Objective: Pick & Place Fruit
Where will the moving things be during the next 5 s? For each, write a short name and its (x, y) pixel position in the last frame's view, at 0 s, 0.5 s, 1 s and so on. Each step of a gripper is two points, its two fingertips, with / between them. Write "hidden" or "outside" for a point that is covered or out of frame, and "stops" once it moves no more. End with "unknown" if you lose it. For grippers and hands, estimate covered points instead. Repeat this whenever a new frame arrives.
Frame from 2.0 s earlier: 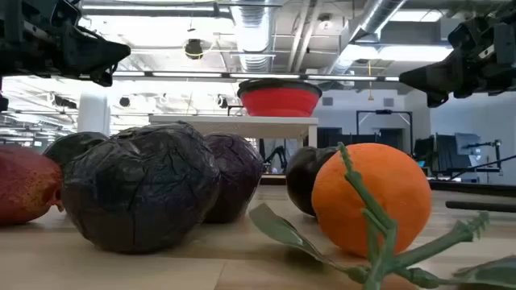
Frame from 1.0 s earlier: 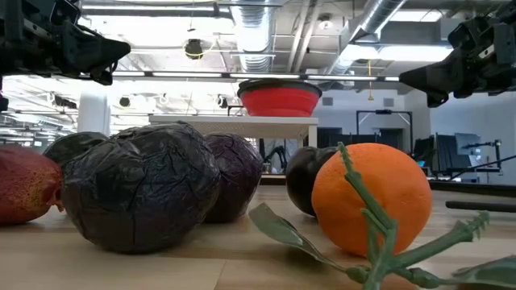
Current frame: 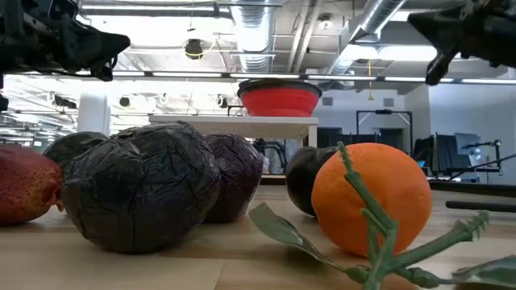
glossy dark purple fruit: (320, 182) (320, 182) (320, 182) (319, 182) (315, 181) (262, 37) (273, 59) hidden hidden hidden hidden
robot's left gripper: (130, 43)/(130, 43) (134, 52)/(134, 51) (141, 57)/(141, 57) (142, 57)/(141, 56) (142, 55)/(141, 55) (142, 56)/(141, 55) (150, 70)/(150, 70) (151, 75)/(151, 74) (153, 79)/(153, 77) (160, 89)/(161, 85) (136, 133)/(133, 131)
robot's right gripper: (405, 21)/(405, 21) (338, 57)/(338, 59) (306, 55)/(293, 87) (316, 149)/(300, 165) (319, 181)/(314, 183) outside/(243, 16) (270, 64)/(279, 70) (271, 103)/(280, 108) (269, 101)/(280, 107) (270, 46)/(278, 54) (298, 48)/(305, 61)

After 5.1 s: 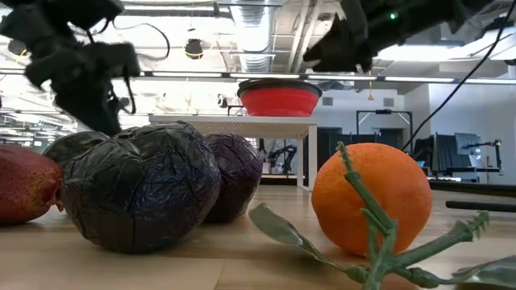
small orange: hidden hidden hidden hidden hidden (239, 37) (239, 36) (256, 37) hidden hidden hidden
robot's left gripper: (125, 149)/(120, 147) (134, 168)/(139, 171) (140, 177)/(147, 181) (153, 180)/(160, 183) (177, 152)/(181, 149) (227, 66)/(225, 45) (239, 48)/(235, 25) (240, 55)/(238, 32) (240, 65)/(242, 47) stops
robot's right gripper: (303, 58)/(312, 68) (304, 80)/(316, 82) (304, 81)/(316, 82) (303, 80)/(315, 82) (300, 79)/(306, 85) (289, 32)/(278, 36) (240, 43)/(235, 37) (244, 44)/(242, 42) (286, 38)/(288, 39) (289, 92)/(292, 93) (288, 97)/(291, 98)

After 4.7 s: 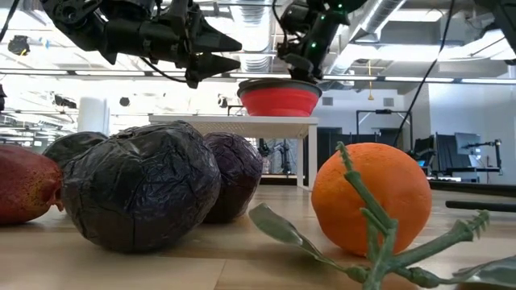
dark round fruit: hidden hidden hidden hidden hidden hidden (222, 53) (254, 43) (261, 75) hidden hidden
dark green avocado: (80, 169) (80, 169) (80, 169) (80, 169) (71, 170) (65, 170) stops
robot's left gripper: (240, 64)/(242, 48) (240, 64)/(242, 48) (238, 65)/(236, 48) (191, 96)/(178, 76) (176, 178)/(174, 161) (182, 180)/(184, 170) (235, 32)/(240, 14) (265, 60)/(274, 52) (265, 90)/(275, 82) (258, 99)/(269, 91) (262, 95)/(275, 84)
robot's right gripper: (290, 102)/(293, 103) (291, 76)/(294, 78) (307, 45)/(308, 48) (310, 55)/(309, 61) (286, 67)/(285, 73) (293, 73)/(292, 78) (316, 103)/(316, 105) (313, 109)/(314, 110) stops

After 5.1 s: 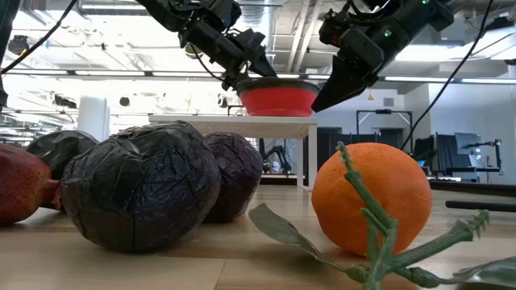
yellow-orange fruit: hidden hidden hidden hidden (260, 179) (259, 127) (257, 40) (261, 56) (264, 72) (266, 82) hidden
robot's left gripper: (265, 92)/(278, 79) (262, 43)/(269, 27) (217, 49)/(219, 28) (183, 88)/(185, 62) (171, 87)/(173, 59) (174, 86)/(178, 61) (193, 60)/(199, 40) (196, 53)/(207, 42) stops
robot's right gripper: (312, 109)/(313, 110) (307, 109)/(308, 110) (275, 108)/(275, 116) (199, 136)/(228, 157) (215, 177)/(243, 177) (226, 165)/(236, 162) (245, 41)/(252, 46) (259, 71)/(269, 77) (255, 83)/(266, 90) stops

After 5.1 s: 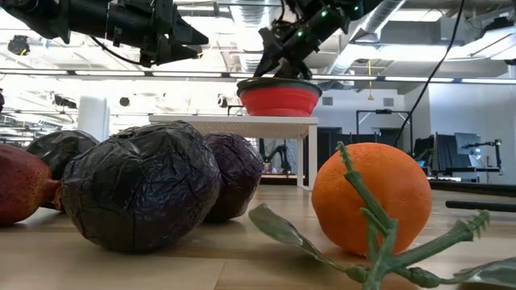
small red fruit: hidden hidden hidden hidden hidden (331, 185) (297, 153) (268, 91) (264, 92) (261, 93) (259, 91)
robot's left gripper: (198, 54)/(208, 41) (198, 54)/(208, 42) (203, 50)/(209, 33) (196, 50)/(194, 19) (182, 68)/(179, 33) (184, 68)/(184, 34) (190, 74)/(192, 41) (241, 109)/(250, 75) (252, 112)/(262, 76) (256, 107)/(262, 80) (254, 112)/(264, 77)
robot's right gripper: (254, 76)/(266, 84) (264, 60)/(271, 64) (268, 45)/(268, 51) (365, 106)/(345, 121) (447, 246)/(375, 221) (359, 218)/(334, 216) (296, 149)/(294, 155) (260, 93)/(264, 98) (257, 99)/(262, 103) (255, 98)/(262, 102) (253, 91)/(259, 96)

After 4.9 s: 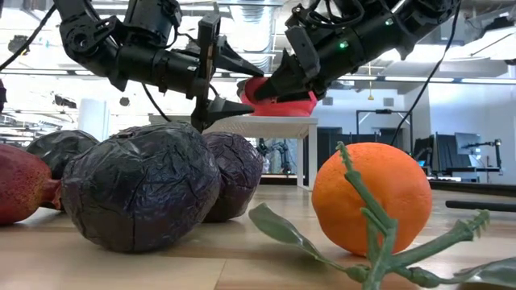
small red fruit: (259, 91) (259, 89) (258, 81) (260, 47) (260, 18) (275, 25) (289, 31) hidden hidden hidden hidden
robot's left gripper: (255, 110)/(263, 78) (257, 98)/(262, 78) (258, 94)/(263, 76) (263, 49)/(260, 25) (261, 26)/(256, 1) (261, 27)/outside (259, 59)/(254, 22) (256, 66)/(251, 31) (256, 66)/(251, 31) (256, 66)/(251, 31) (252, 50)/(243, 14)
robot's right gripper: (254, 95)/(260, 99) (252, 91)/(259, 96) (262, 102)/(270, 107) (264, 31)/(274, 45) (253, 6)/(266, 10) (252, 12)/(259, 14) (286, 15)/(291, 19) (283, 77)/(289, 79) (281, 100)/(288, 103) (276, 89)/(286, 91) (282, 34)/(286, 38)

